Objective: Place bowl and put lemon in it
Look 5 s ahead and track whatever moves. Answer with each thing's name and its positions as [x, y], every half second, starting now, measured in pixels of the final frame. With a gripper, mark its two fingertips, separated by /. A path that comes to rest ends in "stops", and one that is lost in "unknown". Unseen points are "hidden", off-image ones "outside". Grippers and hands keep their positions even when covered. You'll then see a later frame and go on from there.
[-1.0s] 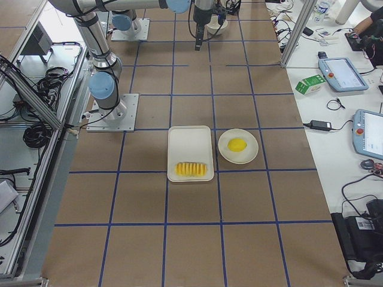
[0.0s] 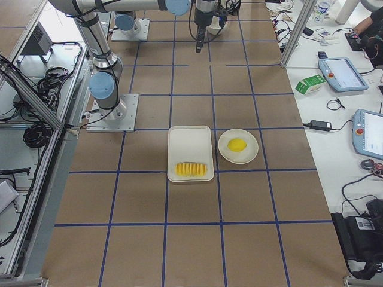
white bowl: [217, 26] [217, 26] [217, 26] [217, 25] [219, 24] [220, 27] [217, 40] [215, 52] [213, 56] stops
yellow lemon: [237, 145] [237, 145] [237, 145] [237, 145] [237, 145] [237, 145] [236, 144] [236, 143] [232, 135] [227, 114] [222, 87]
left gripper: [198, 53]/[199, 48] [212, 79]/[213, 74] [227, 106]/[227, 100] [236, 126]/[235, 119] [239, 139]/[238, 131] [241, 148]/[240, 140] [241, 148]/[240, 141] [241, 148]/[239, 141] [237, 141]/[236, 134] [232, 119]/[231, 112] [226, 91]/[225, 85]
right gripper: [221, 26]/[221, 23] [220, 25]/[220, 22] [219, 23]/[219, 20] [219, 22]/[219, 19] [219, 22]/[219, 19] [219, 24]/[219, 21] [217, 36]/[217, 33] [215, 48]/[215, 45] [213, 52]/[213, 48] outside outside

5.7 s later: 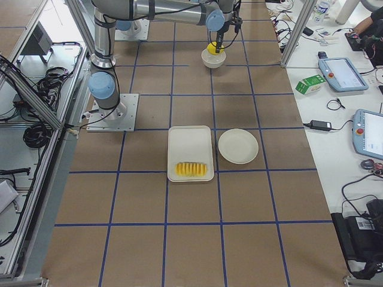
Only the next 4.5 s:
yellow lemon: [215, 48] [216, 51] [215, 54] [214, 57] stops
left gripper: [218, 53]/[217, 47] [218, 55]/[218, 50] [218, 58]/[217, 53] [216, 61]/[216, 56] [216, 58]/[216, 53] [215, 55]/[215, 49] [212, 53]/[212, 47] [206, 53]/[206, 48] [200, 53]/[200, 48] [199, 53]/[200, 48]

